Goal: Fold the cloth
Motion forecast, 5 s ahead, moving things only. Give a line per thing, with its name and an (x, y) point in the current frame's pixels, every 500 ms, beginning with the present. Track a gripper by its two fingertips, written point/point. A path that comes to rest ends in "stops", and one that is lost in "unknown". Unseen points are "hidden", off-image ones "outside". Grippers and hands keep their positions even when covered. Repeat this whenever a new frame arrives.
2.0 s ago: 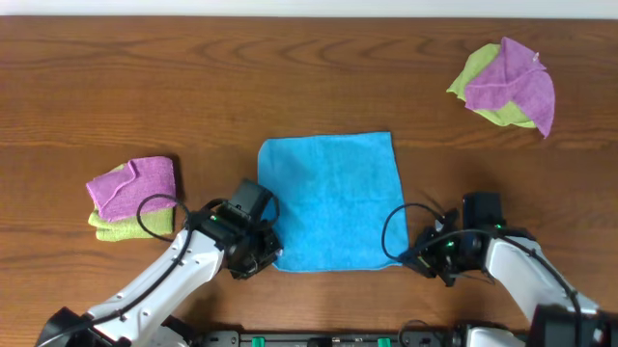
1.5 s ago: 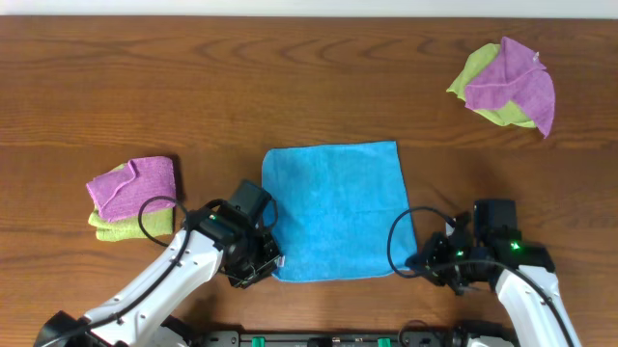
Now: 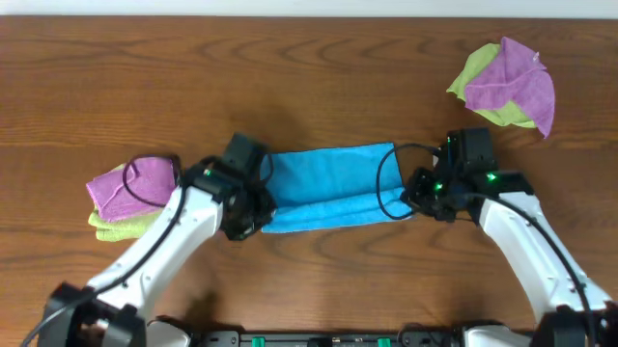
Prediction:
blue cloth: (333, 188) (331, 184) (331, 181) (332, 177) stops
robot's left gripper: (265, 221)/(266, 220) (254, 193)/(255, 193) (254, 181)/(255, 180) (258, 174)/(259, 173) (257, 165)/(258, 165) (259, 164)/(259, 163) (259, 158)/(261, 157) (244, 162)/(263, 150) (225, 158)/(264, 142) (233, 153)/(275, 142) (253, 148)/(285, 142)
robot's right gripper: (403, 197)/(403, 197) (399, 184)/(399, 184) (398, 165)/(398, 165) (398, 157)/(398, 157) (395, 152)/(395, 152) (394, 151)/(394, 151) (397, 151)/(398, 151) (391, 144)/(415, 155) (414, 159)/(436, 181) (411, 171)/(431, 202) (400, 191)/(412, 216)

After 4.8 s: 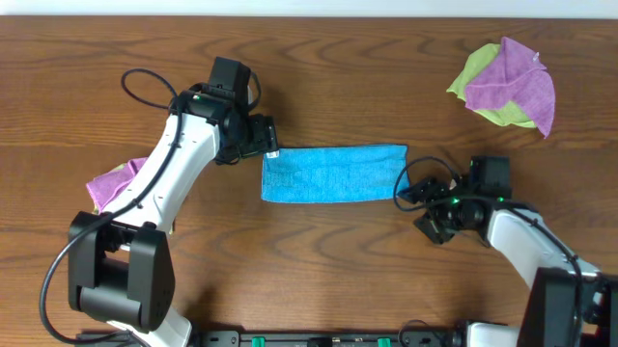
blue cloth: (334, 174) (334, 174) (334, 174) (334, 174) (335, 174) (335, 173) (332, 172) (323, 170) (315, 172) (312, 174) (308, 174)
robot's left gripper: (242, 151)/(275, 142) (260, 143)/(292, 140) (276, 138)/(278, 138) (286, 152)/(286, 152) (285, 165)/(286, 165) (284, 165)/(284, 165) (283, 165)/(284, 165) (283, 166)/(284, 166) (283, 167)/(284, 167) (284, 155)/(285, 155) (250, 135)/(251, 135)
robot's right gripper: (400, 193)/(414, 220) (404, 183)/(415, 206) (391, 175)/(401, 196) (392, 179)/(400, 194) (395, 182)/(401, 193) (400, 184)/(400, 184) (387, 173)/(387, 173) (364, 149)/(364, 149) (341, 159)/(341, 159) (341, 159)/(341, 159) (322, 158)/(322, 158)

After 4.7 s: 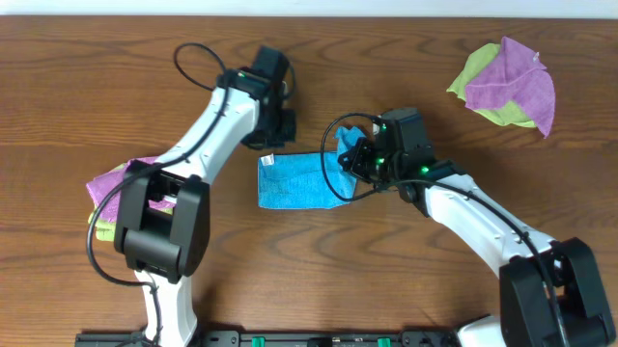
blue cloth: (312, 174) (306, 174) (300, 174) (295, 174) (293, 176) (291, 178) stops
robot's left gripper: (278, 141)/(279, 141) (239, 135)/(240, 134) (237, 132)/(238, 131) (235, 129)/(236, 129) (223, 130)/(224, 130) (220, 129)/(220, 129) (220, 130)/(220, 130) (219, 132)/(220, 132) (217, 125)/(218, 124) (228, 123)/(229, 122) (252, 126)/(253, 126)
robot's right gripper: (340, 159)/(340, 159) (315, 163)/(315, 163) (300, 173)/(300, 173) (285, 170)/(285, 170) (272, 178)/(272, 178) (266, 189)/(266, 189) (247, 191)/(275, 189) (262, 171)/(300, 167) (360, 149)/(396, 146) (401, 211)/(439, 213) (434, 220)/(482, 241)

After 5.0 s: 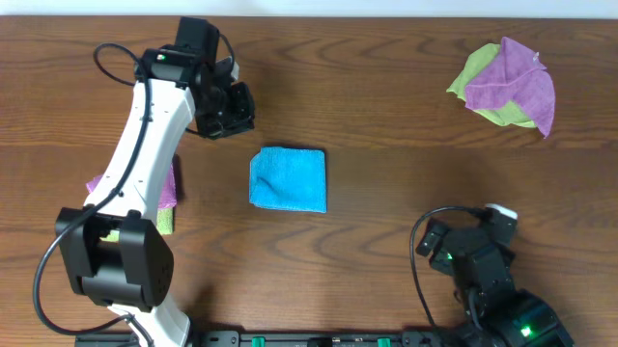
blue cloth: (289, 179) (289, 179) (289, 179) (289, 179) (289, 179) (289, 179) (289, 179) (289, 178) (290, 172) (287, 160) (248, 142)
robot's left gripper: (252, 126)/(253, 126) (244, 145)/(255, 139) (208, 189)/(242, 163) (239, 216)/(262, 182) (248, 217)/(263, 183) (254, 211)/(270, 178) (262, 206)/(272, 185) (269, 197)/(270, 195) (272, 191)/(272, 191) (266, 159)/(267, 159) (235, 131)/(236, 131)
robot's right gripper: (434, 220)/(482, 241) (459, 216)/(509, 243) (448, 219)/(497, 244) stops

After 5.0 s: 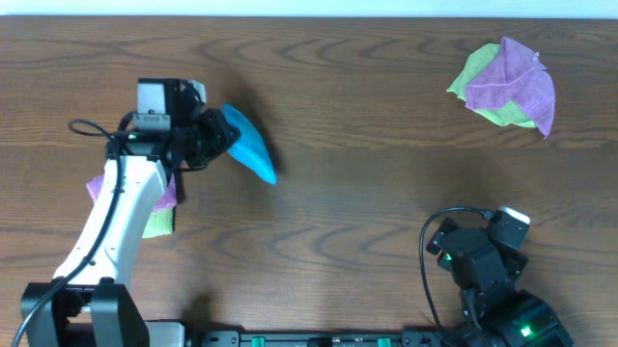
blue cloth: (248, 142) (203, 134) (172, 137) (160, 138) (151, 148) (143, 164) (139, 174) (136, 178) (134, 183) stops
robot's left gripper: (235, 131)/(236, 131) (190, 124)/(190, 124) (156, 127)/(157, 127) (141, 125)/(142, 125) (140, 142)/(140, 142) (121, 171)/(121, 170) (114, 182)/(115, 181) (97, 196)/(101, 189) (85, 213)/(110, 174) (103, 188)/(133, 156) (128, 219)/(147, 196)

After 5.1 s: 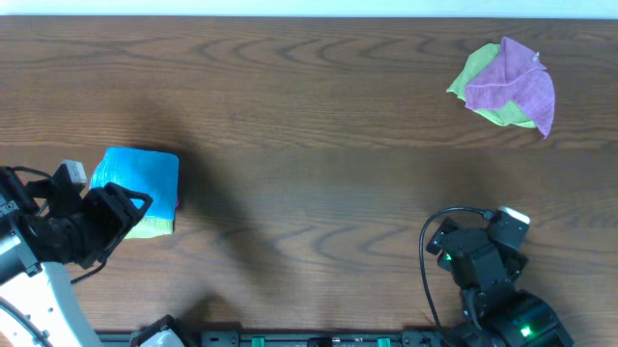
robot's left gripper: (130, 221)/(149, 199) (140, 208)/(167, 194) (163, 190)/(209, 194) (162, 205)/(211, 209) (159, 218)/(208, 218) (147, 221)/(197, 217) stops
robot's right gripper: (447, 220)/(495, 244) (447, 220)/(495, 244) (447, 220)/(495, 244) (447, 220)/(495, 244) (447, 220)/(495, 244) (447, 220)/(495, 244) (447, 220)/(495, 244) (447, 220)/(495, 244) (463, 219)/(510, 247) (441, 234)/(492, 241) (432, 246)/(481, 246)

